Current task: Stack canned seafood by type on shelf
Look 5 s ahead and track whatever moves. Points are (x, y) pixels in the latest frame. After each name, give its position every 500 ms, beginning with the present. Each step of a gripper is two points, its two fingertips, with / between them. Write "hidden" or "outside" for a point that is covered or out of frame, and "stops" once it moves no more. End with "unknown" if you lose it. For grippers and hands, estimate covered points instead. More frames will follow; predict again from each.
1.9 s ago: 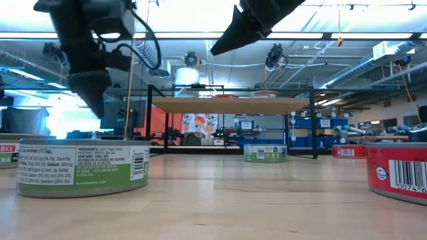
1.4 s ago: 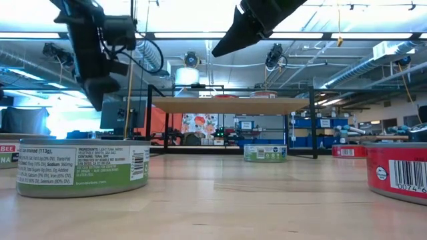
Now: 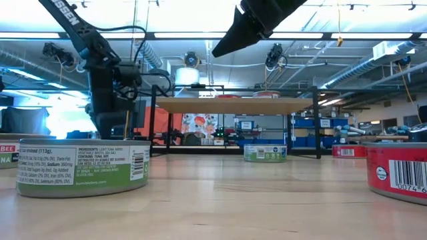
wooden shelf with black metal frame: (234, 117) (235, 117) (241, 117) (252, 116) (252, 116) (252, 116) (255, 116) (261, 115) (269, 113) stops
red seafood can: (228, 99) (229, 99) (234, 99) (242, 99) (242, 99) (242, 99) (243, 99) (244, 98) hidden hidden hidden
pink and white seafood can: (266, 97) (267, 97) (272, 97) (279, 97) (279, 97) (279, 97) (281, 97) (284, 96) (290, 95) stops
robot's left gripper: (106, 143)/(106, 143) (81, 143)/(81, 144) (87, 145)/(87, 145) (87, 144)/(87, 144) (82, 143)/(82, 143) (86, 145)/(86, 145) (71, 144)/(71, 144) (80, 146)/(80, 146) (106, 144)/(106, 144) (100, 140)/(100, 140) (122, 116)/(122, 115)
robot's right gripper: (214, 55)/(214, 55) (214, 55)/(214, 55) (214, 55)/(214, 55) (214, 55)/(214, 55) (214, 55)/(214, 55) (214, 55)/(214, 55) (214, 55)/(214, 55) (214, 56)/(214, 56) (214, 56)/(214, 56) (217, 77)/(218, 77) (208, 96)/(208, 96)

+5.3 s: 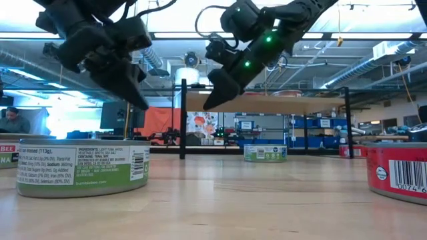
wooden shelf with black metal frame: (266, 115) (265, 116) (265, 116) (263, 116) (253, 116) (239, 117) (236, 117) stops
red seafood can: (252, 98) (252, 98) (252, 98) (250, 98) (243, 99) (233, 99) (230, 99) stops
pink and white seafood can: (288, 96) (287, 96) (287, 96) (286, 96) (279, 96) (270, 97) stops
robot's left gripper: (146, 108)/(146, 108) (177, 82)/(177, 82) (190, 61)/(190, 61) (188, 79)/(188, 79) (187, 88)/(187, 88) (181, 95)/(182, 95) (181, 96)/(181, 96) (186, 86)/(186, 86) (151, 71)/(150, 71) (86, 120)/(81, 120) (95, 143)/(84, 146)
robot's right gripper: (205, 108)/(205, 108) (240, 77)/(241, 77) (333, 73)/(333, 73) (346, 85)/(346, 85) (327, 92)/(327, 92) (317, 94)/(317, 94) (314, 94)/(314, 94) (311, 93)/(311, 93) (316, 81)/(316, 80) (308, 66)/(308, 66) (288, 58)/(288, 58)

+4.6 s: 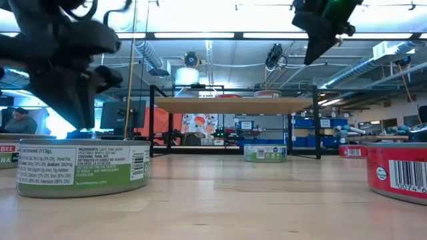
green tuna can: hidden hidden hidden hidden hidden hidden (111, 135) (108, 137) hidden hidden (155, 157)
robot's left gripper: (90, 128)/(83, 129) (96, 144)/(86, 146) (92, 145)/(91, 145) (100, 130)/(100, 130) (91, 144)/(83, 146) (91, 148)/(90, 148) (107, 115)/(107, 115) (124, 101)/(124, 101) (111, 105)/(111, 105) (107, 144)/(107, 144) (170, 138)/(170, 138)
robot's right gripper: (306, 64)/(306, 64) (282, 60)/(282, 60) (262, 76)/(263, 76) (262, 73)/(263, 73) (262, 73)/(263, 73) (262, 73)/(263, 73) (263, 72)/(263, 72) (263, 72)/(264, 72) (258, 69)/(258, 69) (253, 64)/(253, 64) (260, 67)/(260, 67)

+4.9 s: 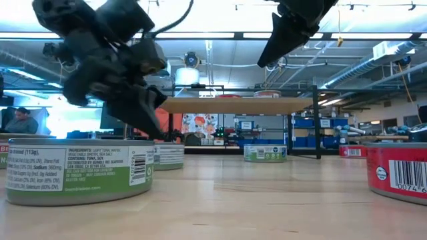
green tuna can: (154, 157) (160, 156) (161, 156) (163, 156) (164, 156) (168, 156) (175, 155) (186, 155) (190, 155) (189, 155) (186, 155)
robot's left gripper: (160, 138)/(160, 138) (183, 111)/(183, 111) (147, 142)/(147, 142) (142, 140)/(142, 140) (150, 130)/(150, 130) stops
robot's right gripper: (260, 66)/(260, 67) (251, 64)/(252, 65) (228, 84)/(229, 85) (198, 121)/(197, 120) (192, 141)/(190, 139) (190, 145)/(186, 140) (203, 148)/(201, 146) (205, 129)/(200, 127) (210, 140)/(206, 137) (210, 142)/(205, 139) (203, 155)/(201, 152)

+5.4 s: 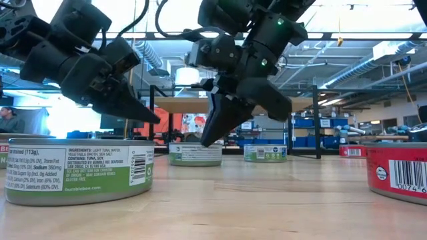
green tuna can: (195, 154) (194, 136) (195, 150) (195, 155) (194, 155) (193, 155) (202, 155) (206, 155) (206, 155) (206, 155) (204, 144)
robot's left gripper: (158, 121)/(158, 121) (166, 104)/(166, 104) (167, 101)/(167, 101) (165, 105)/(165, 105) (164, 108)/(164, 108) (163, 110)/(163, 110) (164, 107)/(164, 107) (168, 114)/(168, 114) (187, 131)/(187, 131) (193, 146)/(193, 146) (192, 150)/(192, 150)
robot's right gripper: (205, 142)/(205, 142) (193, 105)/(193, 105) (190, 90)/(190, 90) (204, 112)/(202, 112) (208, 144)/(205, 141) (206, 160)/(205, 159) (198, 111)/(198, 111) (227, 131)/(224, 132) (220, 148)/(220, 148) (215, 145)/(215, 145) (208, 129)/(208, 129)

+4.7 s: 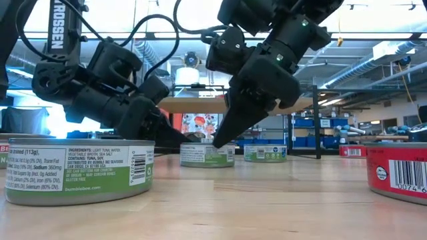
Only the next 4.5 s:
green tuna can: (207, 155) (202, 137) (201, 138) (186, 138) (180, 138) (184, 138) (186, 138) (189, 119) (191, 88) (193, 57)
robot's left gripper: (193, 148)/(193, 148) (185, 155)/(185, 155) (191, 140)/(191, 140) (191, 141)/(191, 141) (175, 126)/(175, 126) (146, 113)/(146, 113) stops
robot's right gripper: (215, 144)/(215, 144) (205, 110)/(205, 110) (201, 111)/(202, 111) (201, 113)/(202, 114) (191, 101)/(202, 106) (182, 106)/(199, 112) (182, 119)/(192, 121) (181, 106)/(188, 110) (185, 53)/(192, 60) (197, 42)/(202, 49)

